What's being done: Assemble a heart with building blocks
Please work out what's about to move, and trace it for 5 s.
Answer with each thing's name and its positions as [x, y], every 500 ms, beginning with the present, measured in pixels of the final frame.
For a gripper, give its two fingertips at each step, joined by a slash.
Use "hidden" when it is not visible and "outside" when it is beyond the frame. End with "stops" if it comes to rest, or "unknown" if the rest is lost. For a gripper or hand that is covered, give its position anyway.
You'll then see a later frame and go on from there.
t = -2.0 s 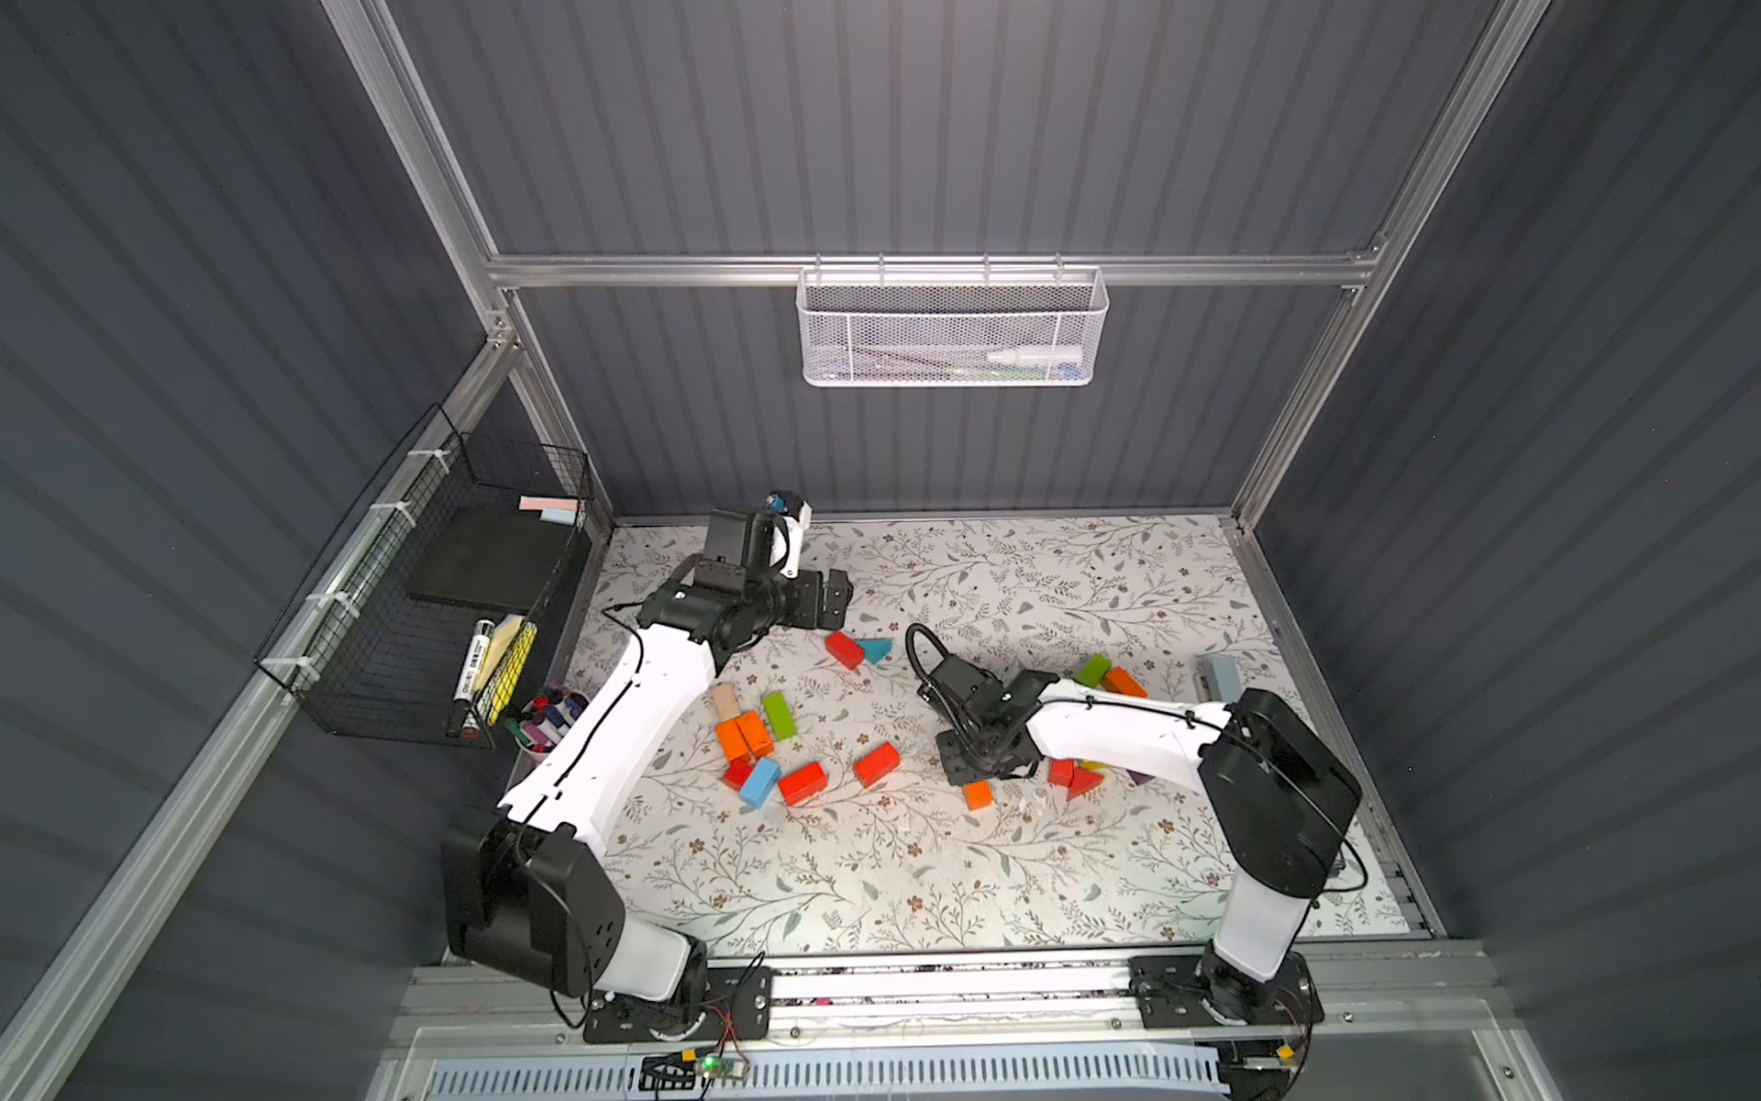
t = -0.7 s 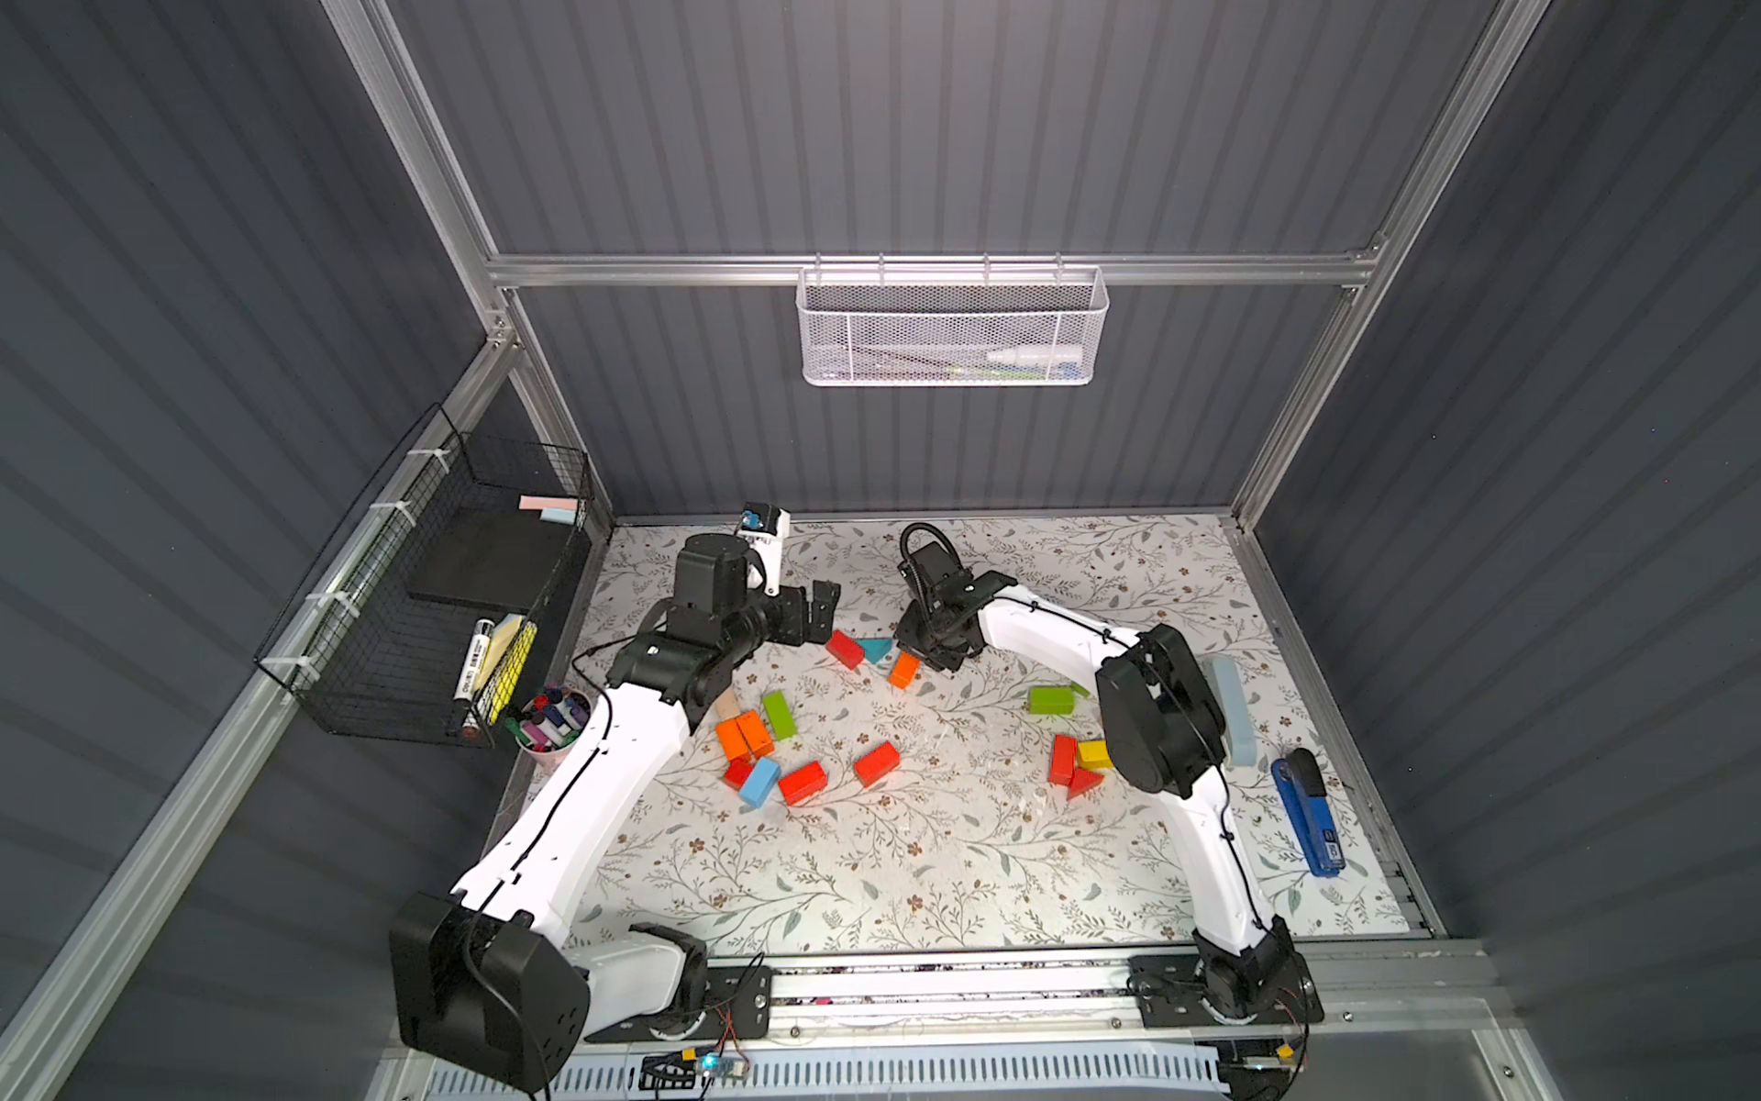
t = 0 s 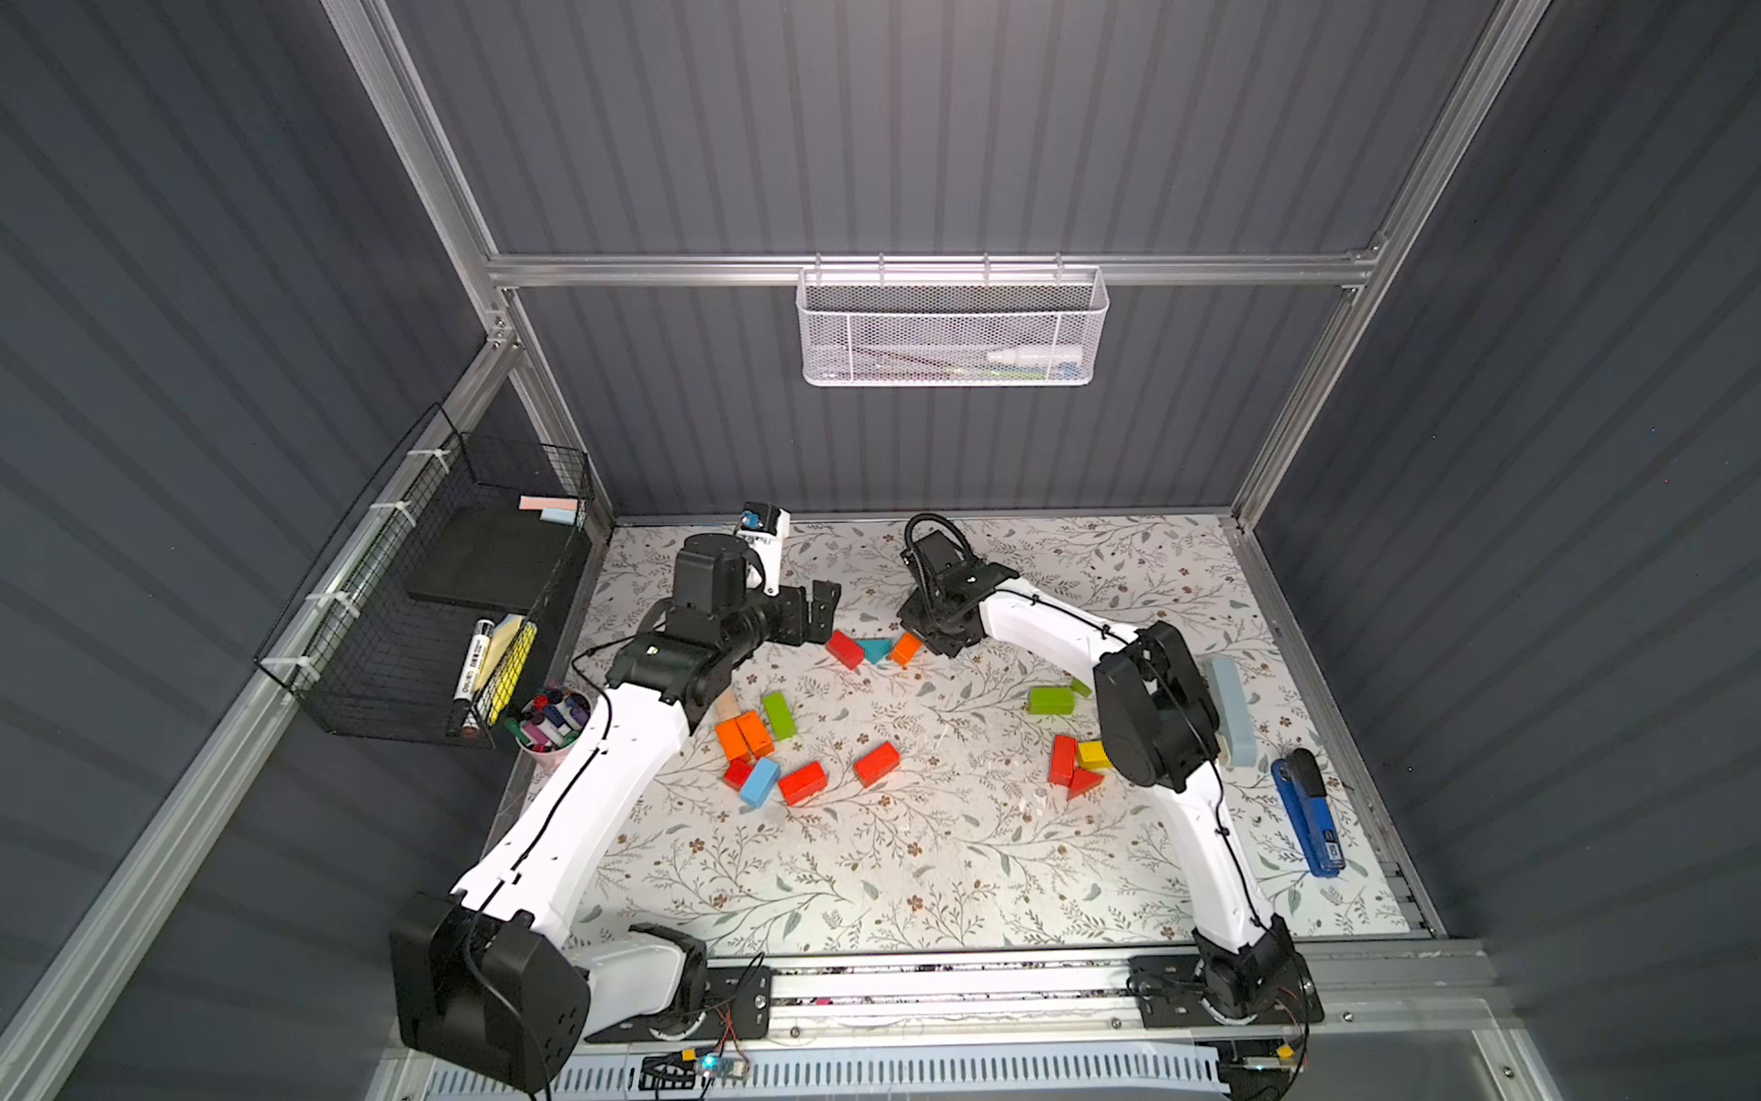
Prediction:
robot's right gripper: [910, 623]/[924, 633] [909, 622]/[922, 633] [907, 620]/[923, 634] [903, 619]/[924, 635] [901, 605]/[921, 608] [865, 598]/[873, 597] [862, 617]/[870, 616] [861, 625]/[869, 624] stops

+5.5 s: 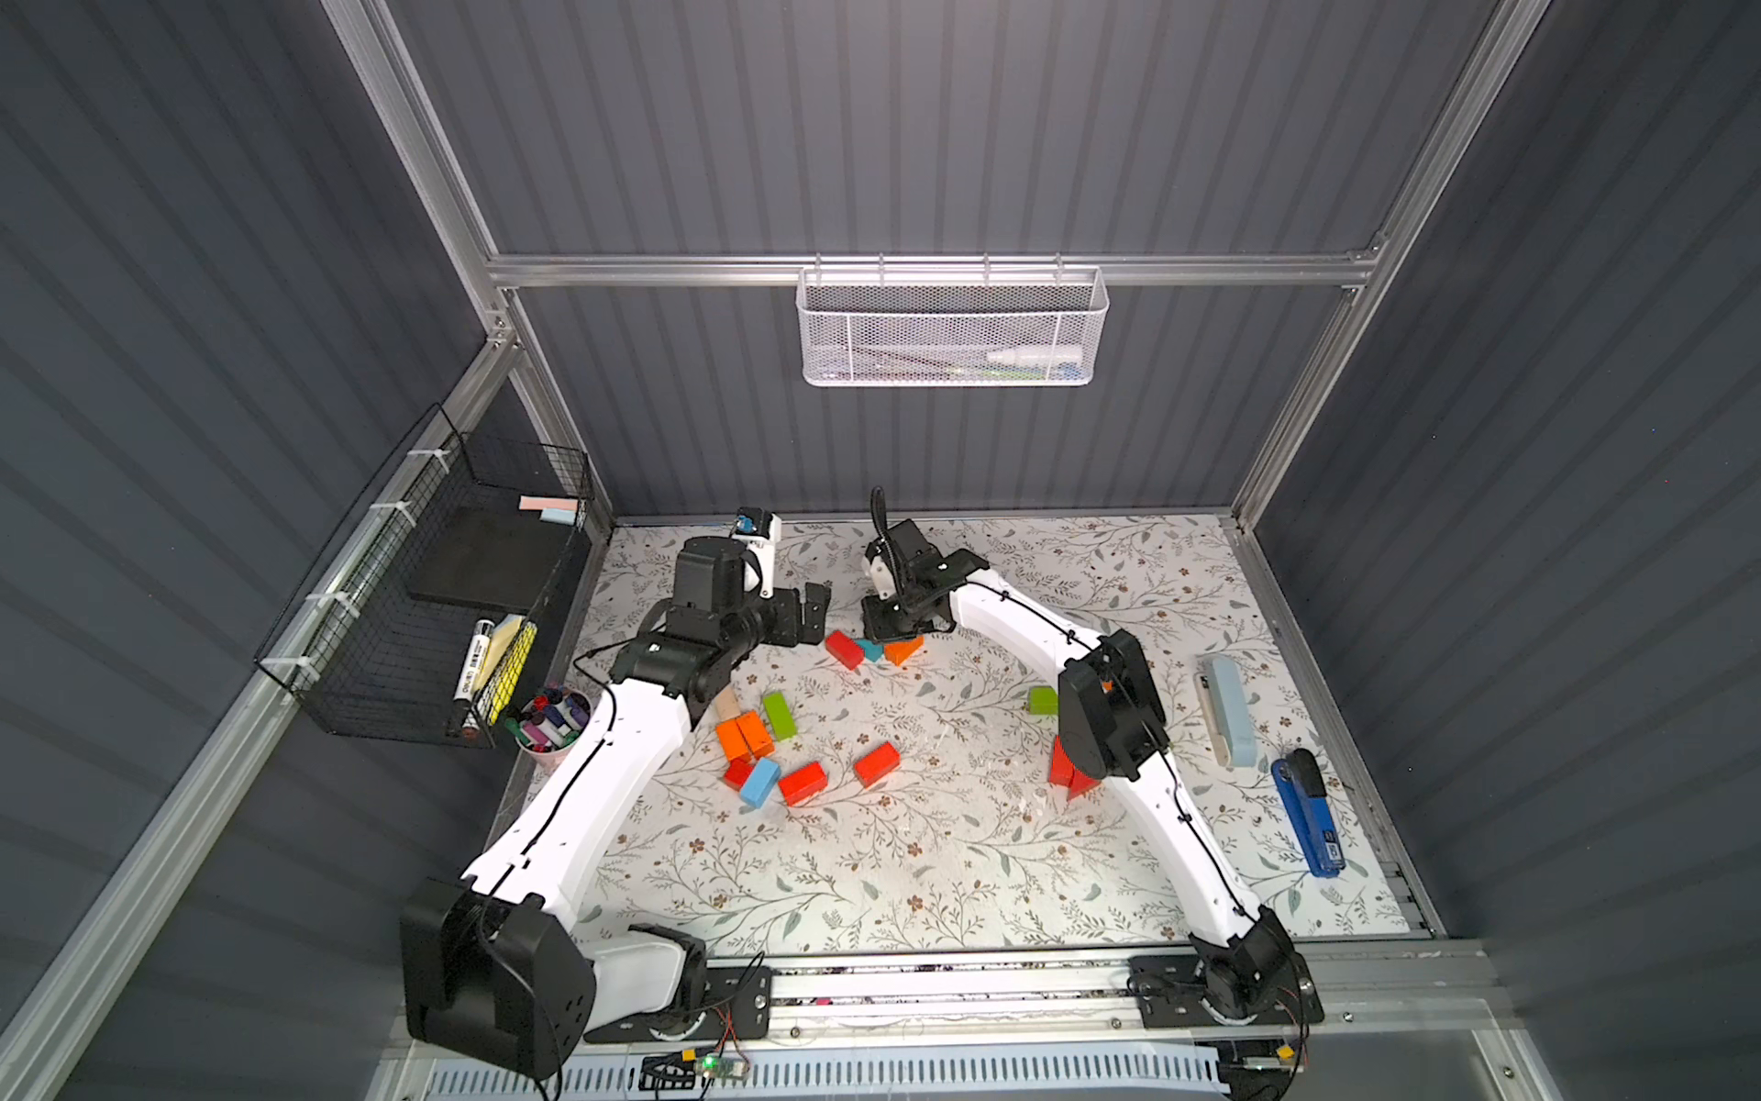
robot's right gripper: [863, 633]/[871, 632] [864, 636]/[872, 635] [866, 633]/[874, 631] [896, 601]/[913, 599] [912, 616]/[927, 617] [902, 620]/[916, 622] [902, 623]/[914, 624] [905, 625]/[917, 626] [920, 638]/[932, 639] [904, 658]/[915, 659] [902, 655]/[913, 656]

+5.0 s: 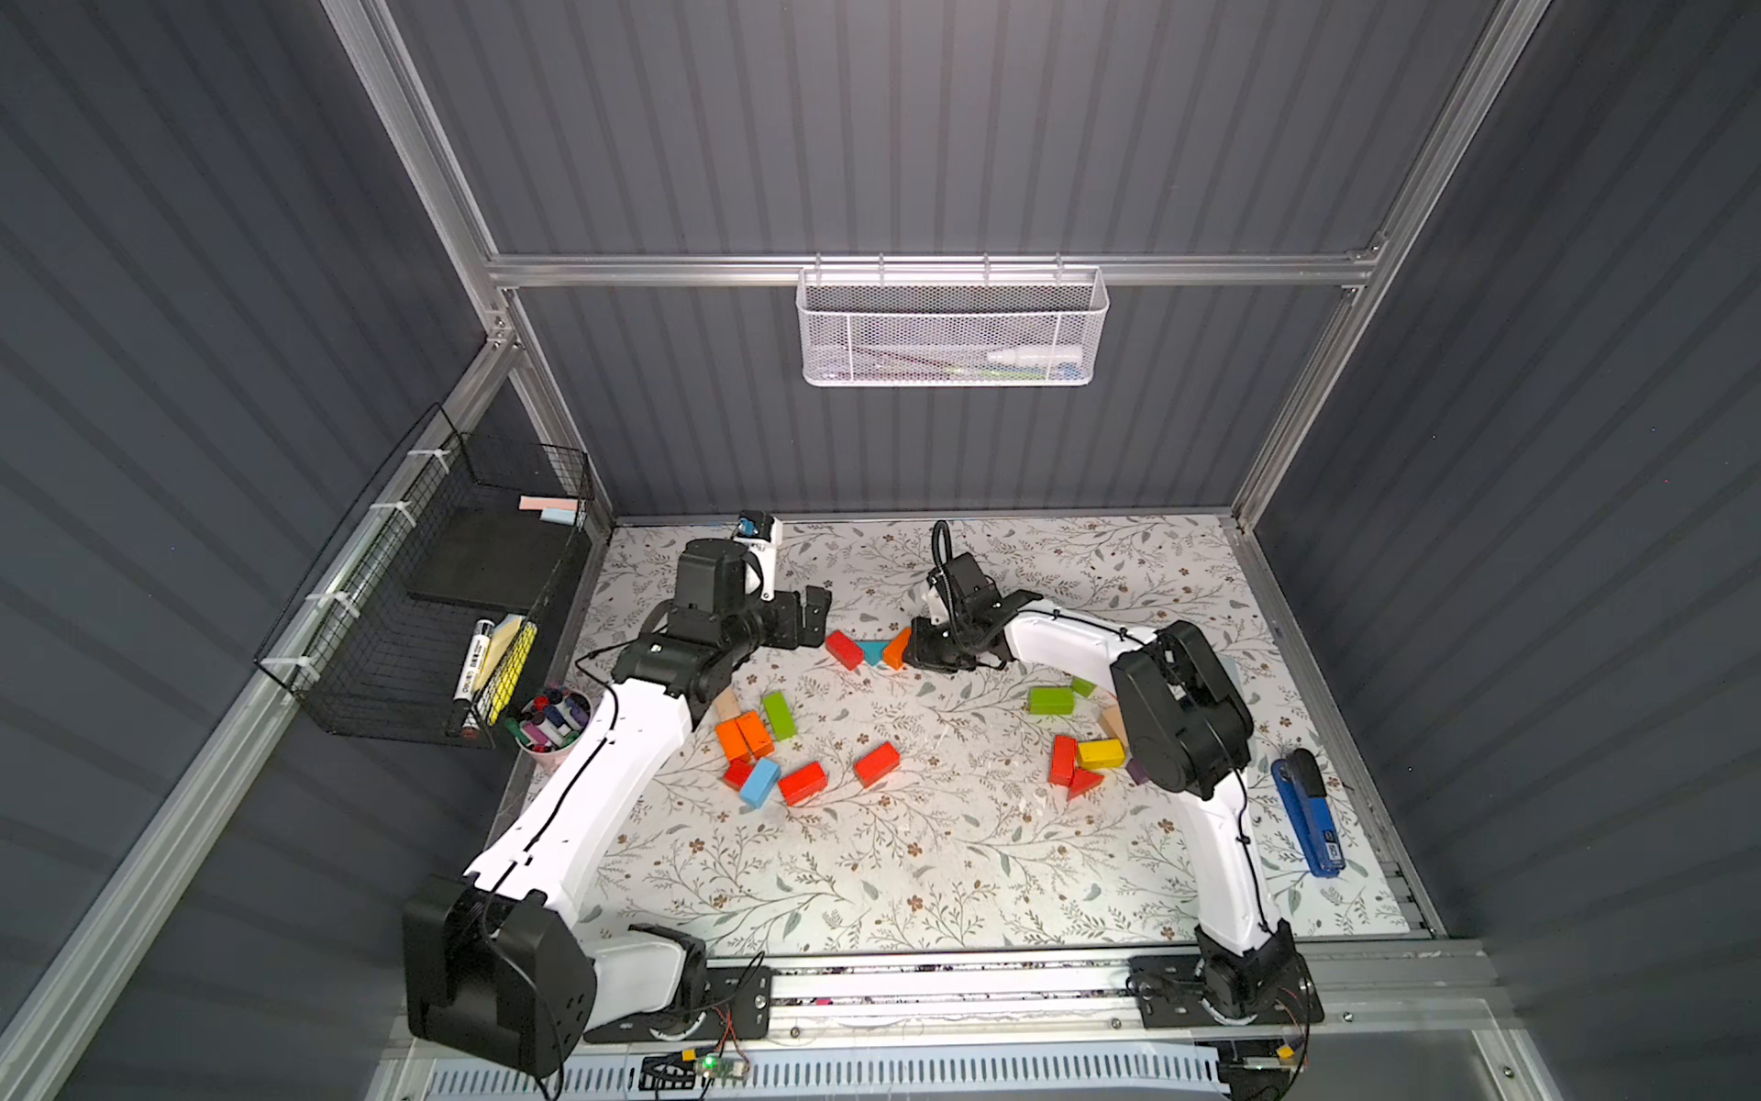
green rectangular block: [779, 716] [779, 716] [779, 716] [779, 716] [781, 718] [784, 714] [792, 692] [799, 668] stops
robot's left gripper: [761, 592]/[827, 596] [763, 635]/[827, 635] [758, 698]/[805, 683] [762, 705]/[800, 691] [768, 710]/[796, 700] [775, 702]/[793, 698] [795, 641]/[812, 646] [802, 637]/[818, 645] [810, 650]/[826, 659] [796, 663]/[826, 680] [796, 663]/[824, 678]
robot's right gripper: [902, 655]/[913, 656] [908, 685]/[920, 683] [930, 724]/[942, 720] [929, 728]/[944, 722] [924, 731]/[952, 717] [929, 732]/[959, 718] [936, 734]/[965, 719] stops

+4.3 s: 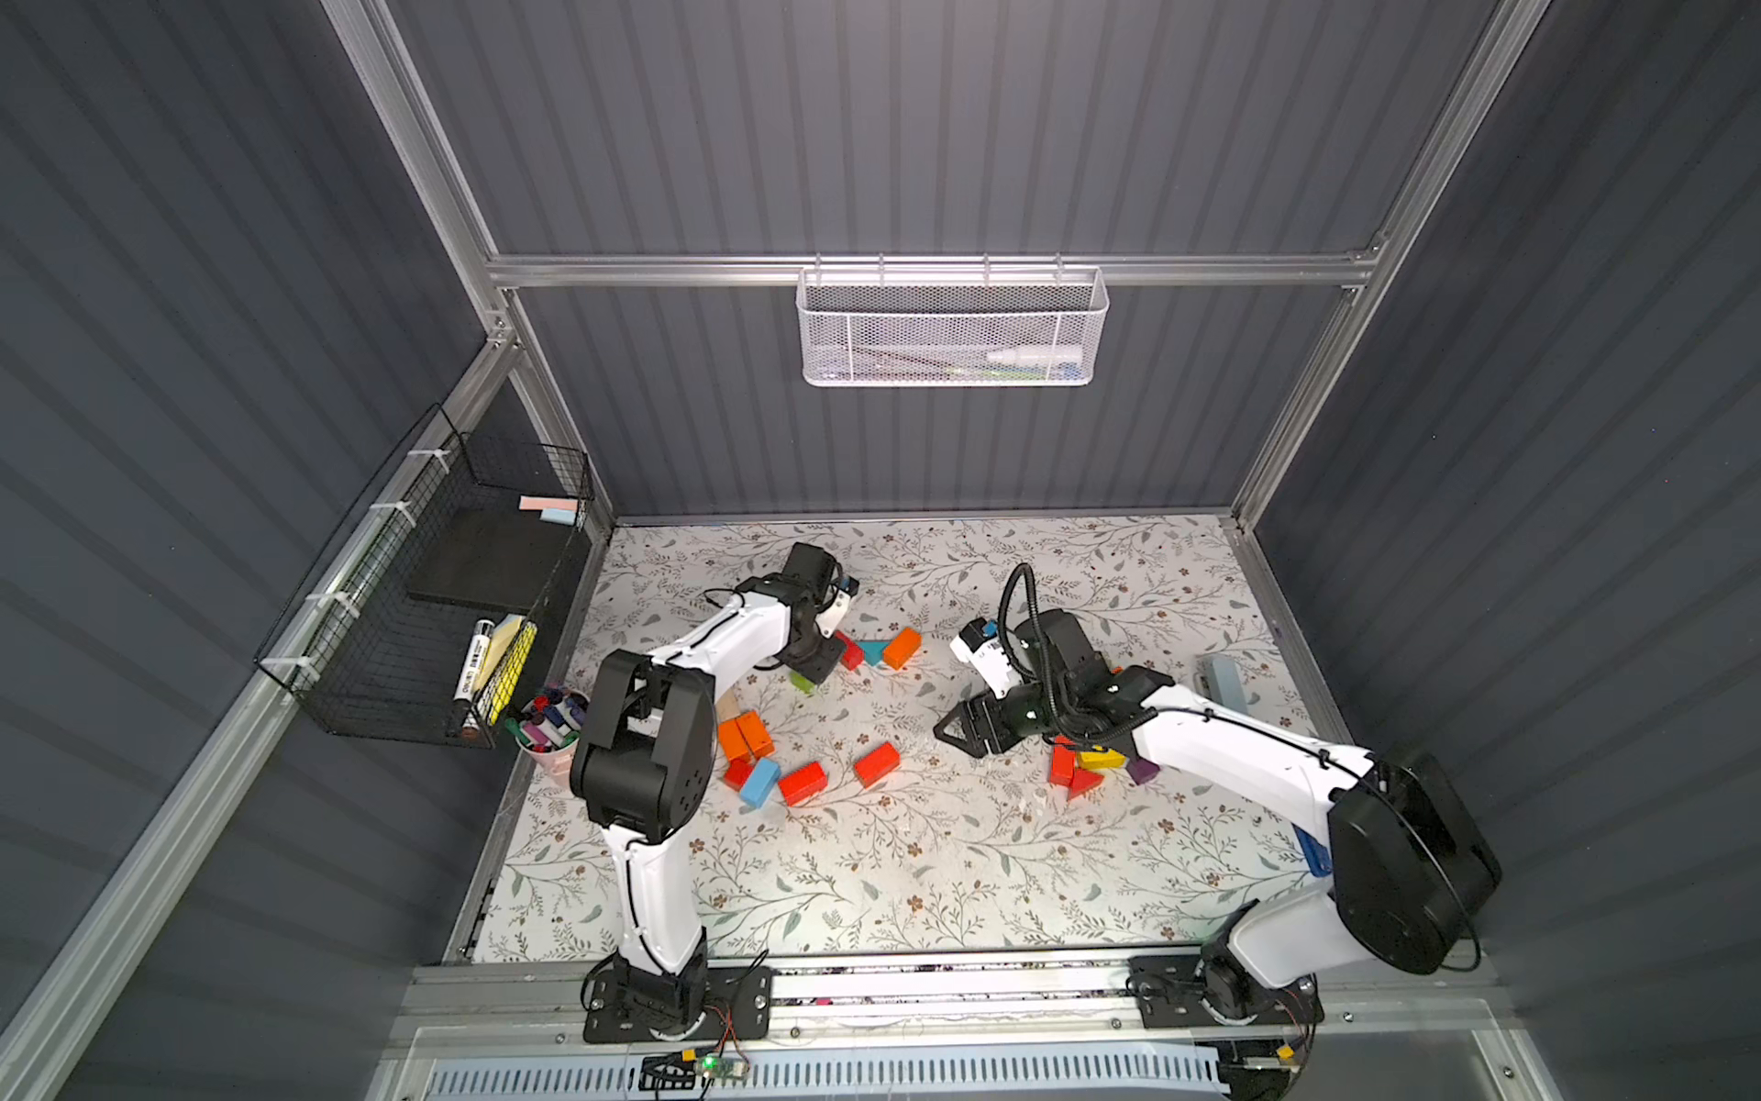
robot's left gripper: [804, 654]/[826, 667] [794, 662]/[825, 680] [803, 660]/[823, 672] [803, 659]/[818, 668] [804, 656]/[820, 667] [802, 653]/[829, 670] [789, 662]/[821, 671] [791, 693]/[824, 690] stops

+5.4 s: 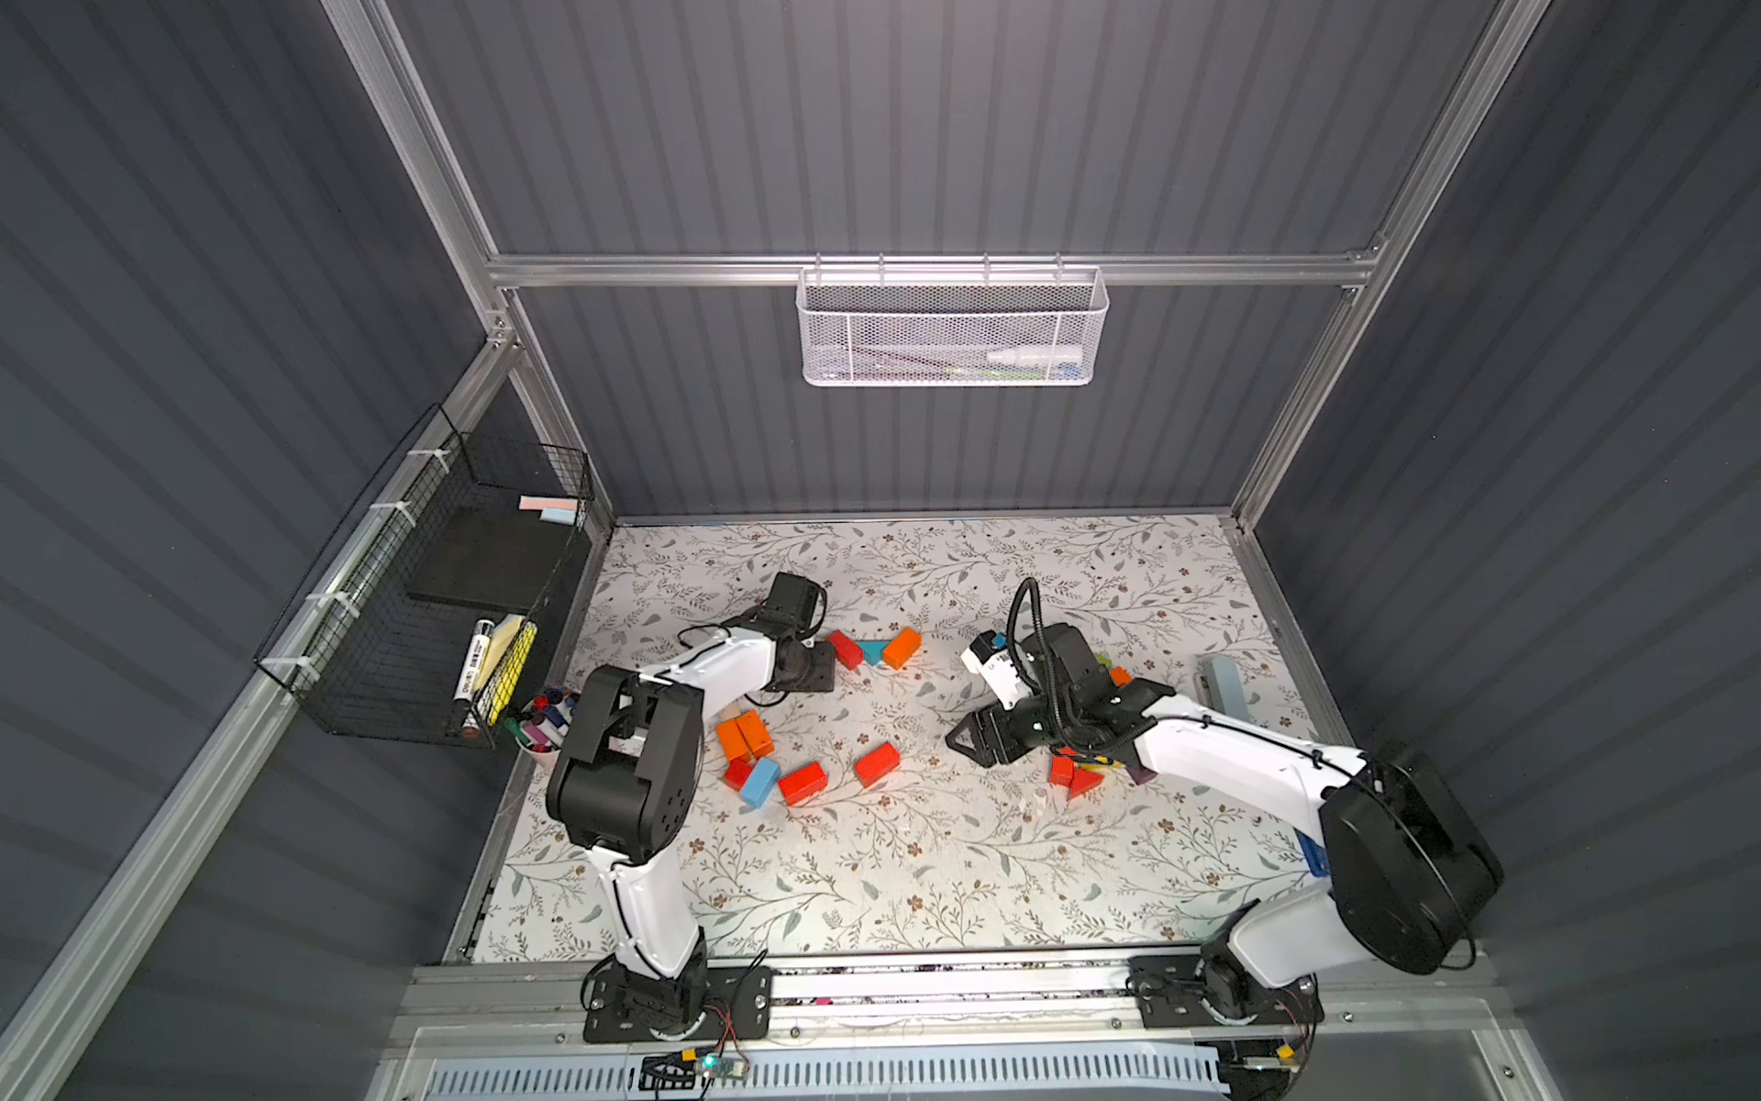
red rectangular block: [875, 762] [875, 762] [875, 762] [875, 762] [871, 757] [868, 744] [879, 731] [904, 711] [940, 682] [935, 668] [932, 662]
robot's left gripper: [797, 676]/[829, 674] [797, 670]/[829, 669] [787, 653]/[826, 653] [775, 599]/[840, 613] [730, 602]/[800, 607] [730, 602]/[799, 607] [737, 598]/[806, 607] [743, 598]/[810, 607] stops
robot's right gripper: [949, 738]/[977, 723] [949, 738]/[977, 722] [937, 761]/[963, 739] [910, 791]/[942, 755] [887, 776]/[921, 736] [858, 747]/[886, 713] [864, 740]/[877, 723] [914, 720]/[925, 707] [939, 687]/[951, 675] [934, 672]/[946, 661] [931, 667]/[942, 656]

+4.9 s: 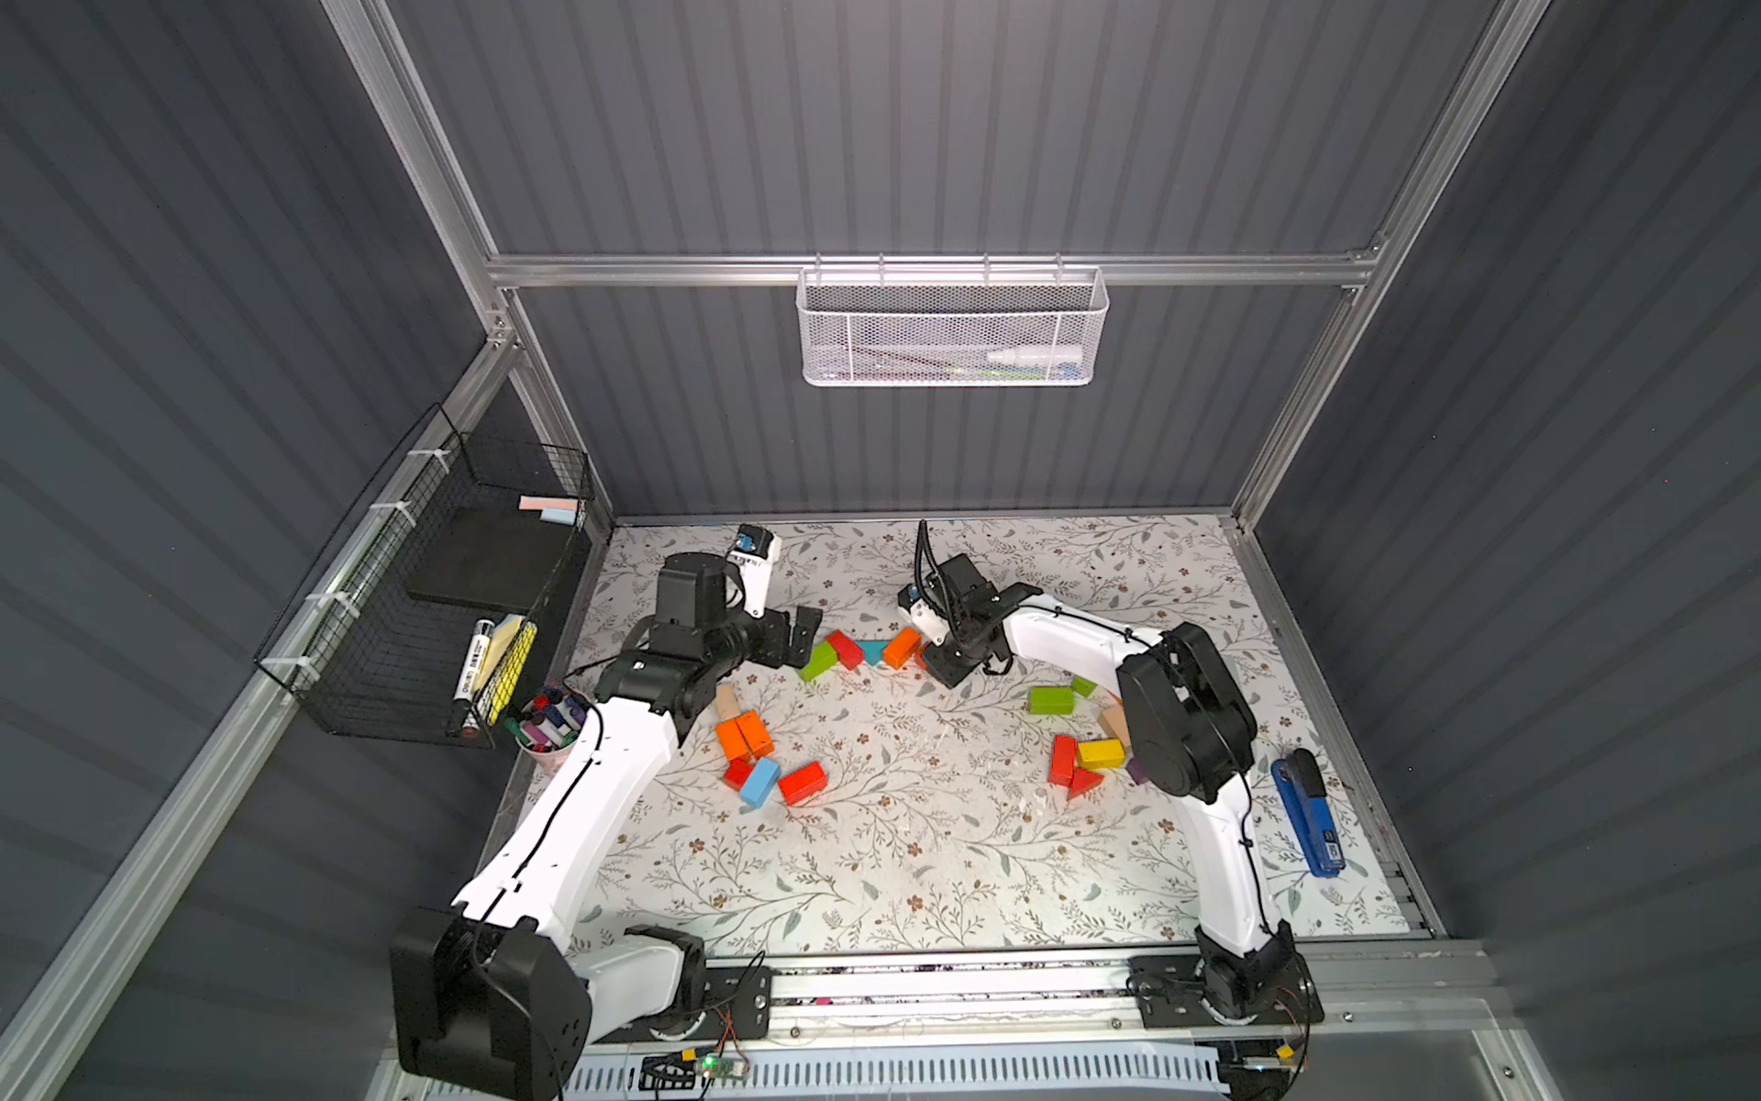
tan wooden block: [724, 699] [724, 699] [724, 699] [724, 699] [724, 699] [724, 699] [724, 699] hidden hidden hidden [809, 716]
robot's left gripper: [754, 599]/[820, 614] [754, 599]/[820, 614] [754, 599]/[820, 614] [755, 599]/[820, 615] [753, 611]/[818, 621] [725, 659]/[789, 647] [706, 683]/[751, 667] [711, 700]/[738, 688] [718, 702]/[736, 693] [742, 670]/[760, 660] [789, 702]/[806, 691]
robot's right gripper: [931, 668]/[943, 657] [928, 664]/[939, 653] [926, 664]/[937, 653] [925, 674]/[946, 652] [938, 675]/[967, 653] [961, 715]/[992, 698] [964, 725]/[995, 709] [957, 731]/[992, 713] stops

